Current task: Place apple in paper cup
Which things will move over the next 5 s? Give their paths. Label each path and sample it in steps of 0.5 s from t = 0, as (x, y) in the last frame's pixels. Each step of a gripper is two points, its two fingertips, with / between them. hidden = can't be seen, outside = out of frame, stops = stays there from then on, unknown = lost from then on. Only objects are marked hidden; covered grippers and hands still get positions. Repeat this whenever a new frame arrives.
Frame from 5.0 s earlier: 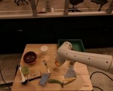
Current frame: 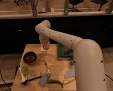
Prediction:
robot's right gripper: (45, 47)/(44, 47) (44, 47)/(44, 47) (44, 47)/(44, 47) (44, 48)/(43, 47) (44, 48)/(44, 48) (45, 48)/(44, 48) (45, 48)/(44, 48) (46, 48)/(44, 48) (46, 49)/(44, 47) stops

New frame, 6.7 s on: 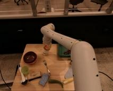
red-yellow apple: (47, 47) (44, 48) (42, 48) (43, 49) (44, 50) stops
white paper cup: (46, 51) (44, 51) (43, 51) (43, 51) (45, 51) stops
robot's right gripper: (50, 50)/(43, 46) (51, 50)/(41, 45) stops

